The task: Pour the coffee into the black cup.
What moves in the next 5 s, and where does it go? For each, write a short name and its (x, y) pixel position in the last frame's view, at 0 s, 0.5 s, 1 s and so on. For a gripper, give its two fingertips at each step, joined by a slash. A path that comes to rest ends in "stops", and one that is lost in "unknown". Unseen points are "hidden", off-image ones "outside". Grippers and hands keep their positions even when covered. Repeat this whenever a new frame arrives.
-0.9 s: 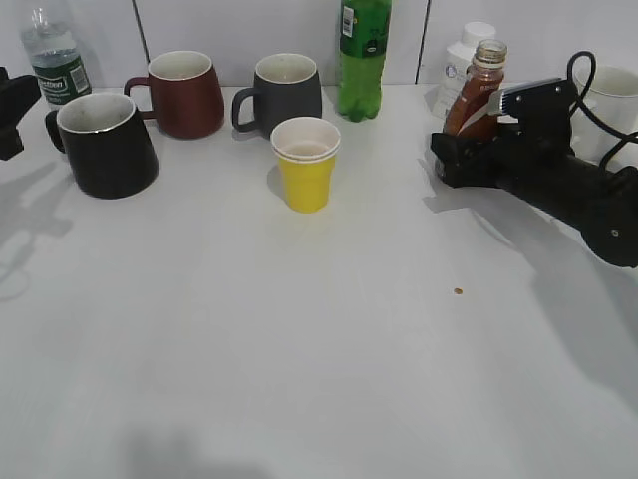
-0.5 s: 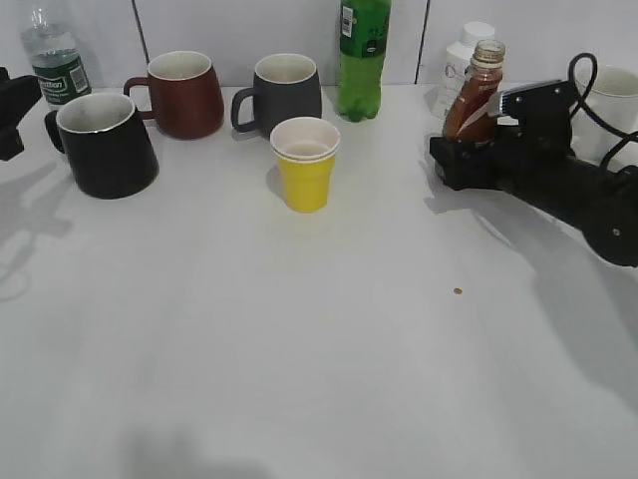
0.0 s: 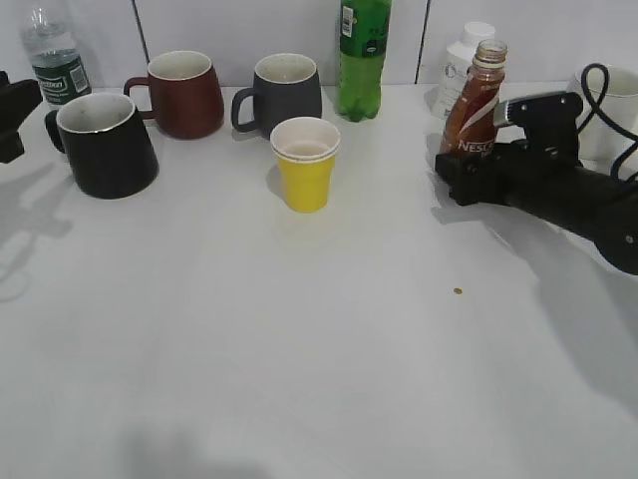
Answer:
robot's left gripper: (8, 79)/(36, 87) (24, 107)/(71, 119) (23, 167)/(74, 164) (9, 212)/(72, 198) outside outside stops
robot's right gripper: (440, 164)/(484, 155) (453, 161)/(500, 152) (485, 171)/(536, 162) (554, 123)/(618, 121) (611, 111)/outside outside stops

